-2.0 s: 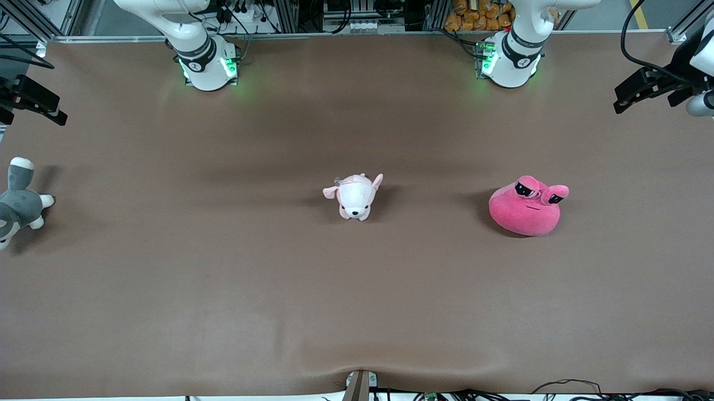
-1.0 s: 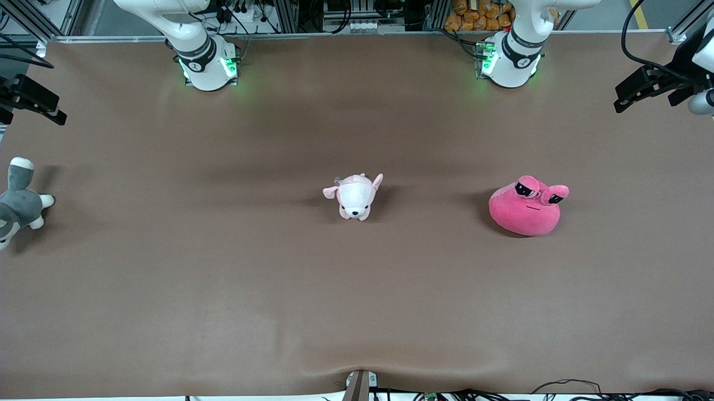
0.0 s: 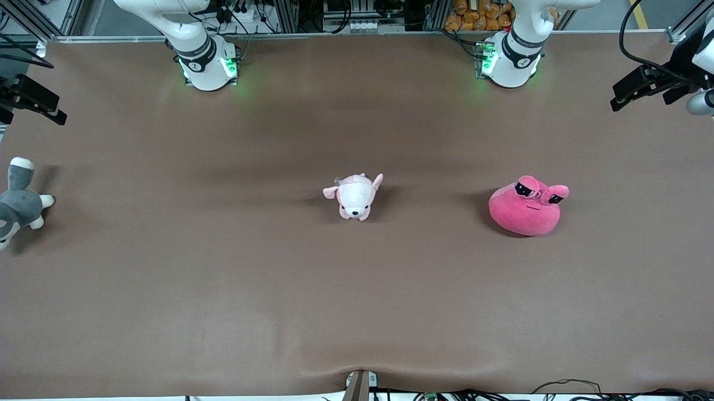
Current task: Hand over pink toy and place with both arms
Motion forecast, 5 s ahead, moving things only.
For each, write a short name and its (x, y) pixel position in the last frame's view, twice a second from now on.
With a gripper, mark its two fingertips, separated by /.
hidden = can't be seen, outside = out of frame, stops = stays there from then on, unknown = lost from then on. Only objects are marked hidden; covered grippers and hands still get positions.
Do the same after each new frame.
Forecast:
robot's left gripper: (617, 110)/(666, 102) (616, 110)/(665, 102) (613, 111)/(661, 103) (605, 116)/(652, 108) (600, 124)/(646, 114) (599, 126)/(641, 113) (595, 128)/(635, 113) (596, 128)/(634, 110) (593, 129)/(630, 111) (590, 143)/(622, 121) (584, 163)/(606, 135)

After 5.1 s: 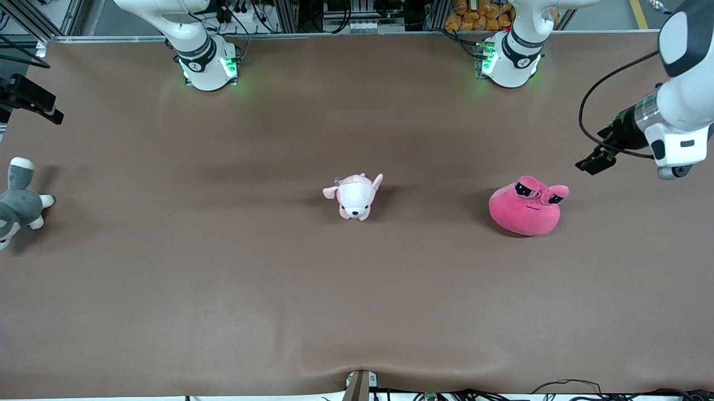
bright pink plush toy: (528, 207) (528, 207) (528, 207) (528, 207) (528, 207) (526, 208) (524, 208) (504, 206) (466, 202) (424, 192) (380, 190)
robot's left gripper: (582, 166)/(602, 136) (575, 190)/(582, 155) (579, 196)/(577, 161) (574, 203)/(571, 169) (566, 207)/(560, 174) (551, 202)/(549, 186) (543, 199)/(543, 194) (534, 193)/(533, 188) (486, 187)/(485, 182) (440, 177)/(439, 172) (392, 173)/(390, 168)
robot's right gripper: (10, 118)/(60, 120) (7, 118)/(57, 120) (7, 118)/(56, 120) (6, 118)/(56, 120) (4, 118)/(53, 120) outside/(48, 120) outside/(41, 122) outside/(41, 143) outside/(33, 160) (63, 137)/(76, 169) (175, 122)/(175, 166)

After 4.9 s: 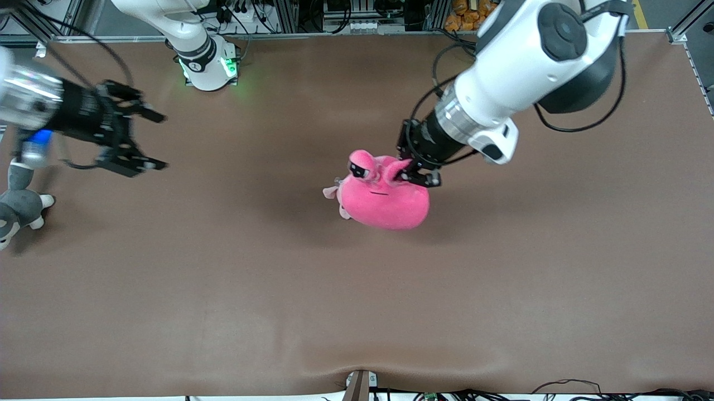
bright pink plush toy: (384, 193) (357, 178) (332, 166) (322, 162) (322, 165) (255, 194) (179, 225) (165, 210) (159, 207) stops
robot's left gripper: (397, 175)/(395, 169) (356, 152)/(354, 147) (337, 143)/(335, 138) (323, 135)/(322, 130) (323, 139)/(320, 130) (335, 152)/(319, 114) (381, 155)/(367, 112) (438, 149)/(452, 114) (492, 162)/(518, 133) (524, 164)/(564, 145) (565, 159)/(611, 148)
robot's right gripper: (162, 121)/(164, 165) (274, 126)/(268, 170) (288, 121)/(279, 164) (300, 125)/(291, 163) (297, 146)/(294, 155) (246, 181)/(244, 188) (157, 211)/(155, 217) (136, 200)/(136, 206) (136, 197)/(136, 205) (102, 187)/(104, 220) (70, 193)/(71, 234)

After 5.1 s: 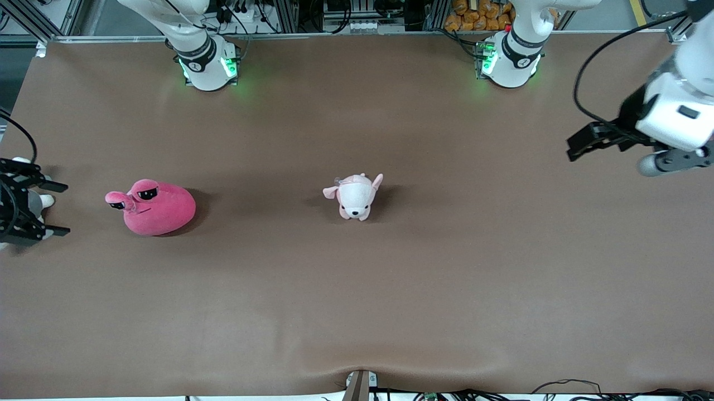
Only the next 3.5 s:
robot's left gripper: (575, 159)/(622, 149) (589, 137)/(637, 127) (597, 108)/(642, 97) (594, 103)/(641, 96) (599, 102)/(646, 96) (605, 102)/(653, 97) stops
robot's right gripper: (65, 191)/(67, 231) (11, 166)/(46, 188) outside/(30, 115) (7, 107)/(56, 112) outside/(50, 109) stops

